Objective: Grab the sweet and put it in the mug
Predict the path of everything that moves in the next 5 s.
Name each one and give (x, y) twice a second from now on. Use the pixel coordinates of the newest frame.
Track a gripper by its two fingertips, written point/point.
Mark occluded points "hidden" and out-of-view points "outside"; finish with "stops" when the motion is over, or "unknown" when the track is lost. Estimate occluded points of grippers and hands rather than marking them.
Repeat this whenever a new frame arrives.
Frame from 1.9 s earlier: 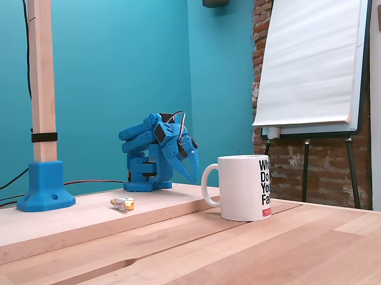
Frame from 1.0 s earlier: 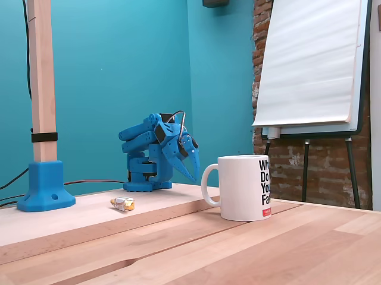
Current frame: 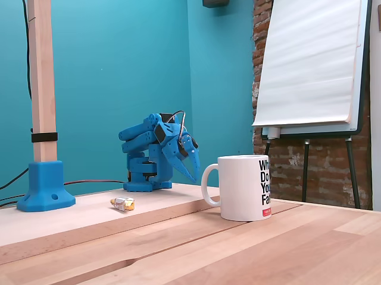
blue robot gripper: (194, 182)/(196, 180) (200, 146)/(202, 144) (211, 142)/(213, 140) (200, 146)/(202, 144) (168, 148)/(172, 148) (143, 166)/(147, 166) (128, 179)/(144, 178) (122, 184)/(144, 184) (116, 190)/(141, 189) (110, 197)/(135, 195) (112, 202)/(138, 201)

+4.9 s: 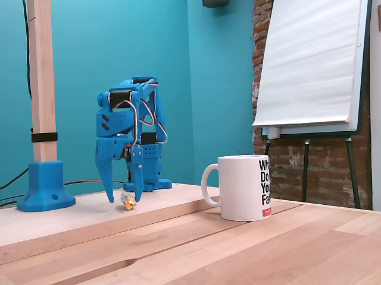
foil-wrapped sweet: (128, 201) (130, 201) (128, 201) (126, 201) (136, 188) (150, 172) (180, 150) (211, 137) (226, 144) (240, 150) hidden
blue robot gripper: (112, 202)/(138, 201) (113, 203)/(139, 202) (115, 205)/(137, 204) (116, 206)/(135, 206) (128, 193)/(145, 192) (143, 176)/(158, 175) (174, 156)/(189, 153) (206, 144)/(220, 141) (219, 148)/(236, 145) (233, 153)/(251, 149) (232, 153)/(244, 148)

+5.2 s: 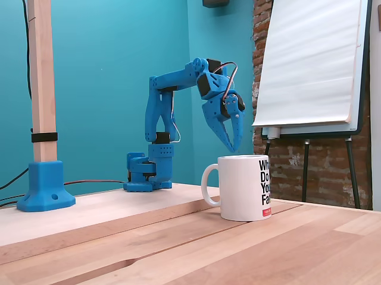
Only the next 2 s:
blue robot gripper: (232, 153)/(235, 150) (218, 135)/(221, 132) (216, 165)/(219, 163) (210, 180)/(213, 179) (210, 180)/(213, 179)

